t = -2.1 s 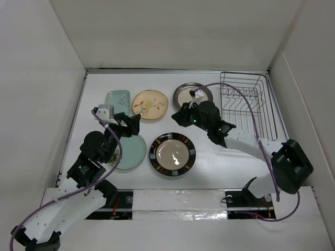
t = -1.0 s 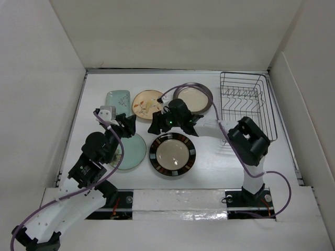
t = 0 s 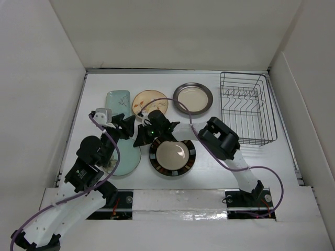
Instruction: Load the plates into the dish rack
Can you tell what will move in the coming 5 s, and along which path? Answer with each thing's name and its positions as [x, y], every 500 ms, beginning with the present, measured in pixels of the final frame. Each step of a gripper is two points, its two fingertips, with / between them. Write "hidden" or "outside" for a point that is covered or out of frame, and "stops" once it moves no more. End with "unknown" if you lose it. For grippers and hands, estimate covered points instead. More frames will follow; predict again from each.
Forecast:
round green flower plate: [121, 155] [129, 151] [165, 91] [255, 72] [275, 77] [274, 79] [270, 83] [265, 90] [262, 94] hidden [263, 94]
robot's left gripper: [124, 113]/[134, 115] [122, 114]/[132, 115] [122, 114]/[132, 115] [123, 116]/[133, 119] [124, 118]/[135, 123] [123, 119]/[134, 123] [123, 119]/[133, 124] [122, 119]/[132, 124] [122, 119]/[132, 124] [127, 119]/[128, 120] [124, 116]/[133, 118]
robot's right gripper: [135, 147]/[135, 147] [135, 142]/[135, 142] [184, 85]/[184, 85] [271, 80]/[271, 80] [292, 78]/[292, 78] [290, 78]/[290, 78] [286, 79]/[286, 79] [279, 86]/[279, 86] [275, 86]/[281, 87] [235, 61]/[235, 61] [160, 115]/[167, 116]

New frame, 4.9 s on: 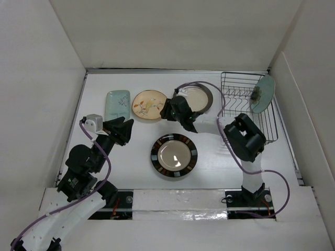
tan bird plate: [150, 105] [150, 104] [149, 103] [154, 100] [209, 79] [260, 81] [260, 85] [261, 87] [262, 90] [259, 92] [257, 94]
robot's left gripper: [124, 117]/[133, 119] [123, 116]/[132, 118] [122, 116]/[131, 118] [121, 116]/[131, 118] [122, 117]/[133, 120] [120, 119]/[130, 123] [116, 120]/[126, 125] stops
robot's right gripper: [161, 112]/[168, 113] [158, 111]/[164, 115] [160, 110]/[161, 111] [164, 105]/[165, 105] [223, 74]/[224, 74] [277, 71]/[278, 71] [272, 75]/[273, 75] [274, 75]/[274, 75] [278, 78]/[278, 77] [269, 80]/[270, 80] [259, 86]/[267, 86]

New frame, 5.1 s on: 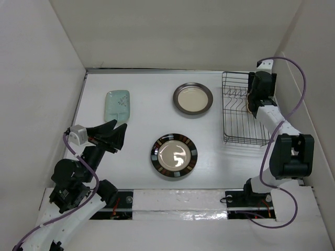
rectangular pale green plate: [117, 106] [117, 106] [117, 106] [117, 106] [119, 108] [142, 99] [214, 56] [259, 70] hidden [252, 87] [247, 96]
robot's left gripper: [117, 119]/[126, 123] [117, 118]/[119, 118] [115, 115]/[121, 116] [114, 116]/[121, 116] [113, 116]/[119, 117] [111, 116]/[118, 117] [125, 117]/[137, 121] [125, 120]/[136, 124] [122, 120]/[133, 125] stops
robot's right gripper: [257, 84]/[270, 85] [195, 68]/[195, 68] [131, 108]/[138, 109] [125, 110]/[131, 112] [127, 115]/[127, 115] [137, 114]/[137, 114] [226, 66]/[226, 66] [264, 82]/[264, 82] [267, 83]/[267, 83] [263, 88]/[263, 88] [254, 101]/[254, 101]

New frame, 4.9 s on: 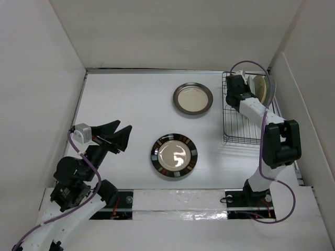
gray-rimmed cream plate: [193, 98] [193, 98] [193, 98] [193, 98] [193, 98] [193, 98] [195, 97] [179, 87] [170, 85] [172, 108] [175, 111]
robot's left gripper: [120, 120]/[131, 125] [121, 119]/[133, 124] [133, 118]/[135, 118] [155, 109]/[160, 109] [168, 103]/[179, 99] [173, 103]/[182, 99] [179, 101]/[181, 100] [164, 92]/[165, 91] [150, 81]/[151, 80] [154, 98]/[155, 98] [156, 101]/[157, 101]
robot's right gripper: [255, 99]/[255, 99] [248, 102]/[255, 102] [236, 88]/[249, 91] [208, 114]/[208, 114] [199, 117]/[205, 117] [200, 116]/[206, 115] [199, 117]/[205, 116] [199, 119]/[199, 119] [190, 119]/[203, 117] [185, 115]/[195, 112] [183, 115]/[185, 113]

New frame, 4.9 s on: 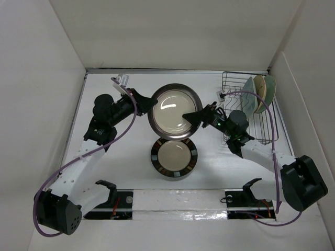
gray-rimmed cream plate: [175, 112] [176, 110] [212, 77] [244, 72] [249, 80] [247, 88] [245, 93] stops
robot's left gripper: [156, 99]/[157, 100] [144, 99]/[155, 100] [123, 101]/[137, 102] [128, 105]/[142, 108] [129, 104]/[142, 108] [129, 104]/[143, 108] [138, 106]/[141, 107] [147, 108]/[150, 108] [144, 139]/[156, 138] [153, 153]/[160, 151] [160, 151]/[162, 150]
robot's right gripper: [183, 114]/[189, 112] [182, 117]/[183, 116] [217, 80]/[219, 80] [259, 71]/[262, 71] [258, 79]/[260, 79] [254, 85]/[256, 85] [249, 93]/[253, 94] [239, 80]/[257, 87] [219, 86]/[236, 90] [216, 88]/[232, 91] [216, 88]/[232, 91]

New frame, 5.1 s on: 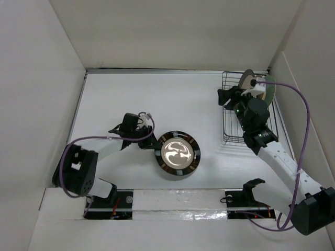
dark striped-rim plate: [177, 153] [167, 124] [168, 124] [170, 125] [173, 124] [200, 85] [234, 75] [239, 83] [236, 89] [234, 92] [234, 92]
robot's left gripper: [159, 146]/[161, 146] [149, 117]/[151, 117] [155, 115]/[156, 115] [154, 110]/[156, 110] [136, 100]/[150, 100] [126, 104]/[142, 107] [123, 107]/[141, 110] [124, 107]/[142, 110] [124, 107]/[142, 109] [125, 108]/[143, 109] [121, 105]/[140, 105]
robot's right gripper: [218, 89]/[227, 91] [194, 111]/[206, 107] [186, 121]/[196, 117] [187, 122]/[187, 122] [187, 121]/[188, 121] [214, 87]/[215, 87] [246, 77]/[247, 77] [250, 81]/[251, 81] [244, 89]/[244, 89] [235, 87]/[250, 92] [214, 78]/[233, 80]

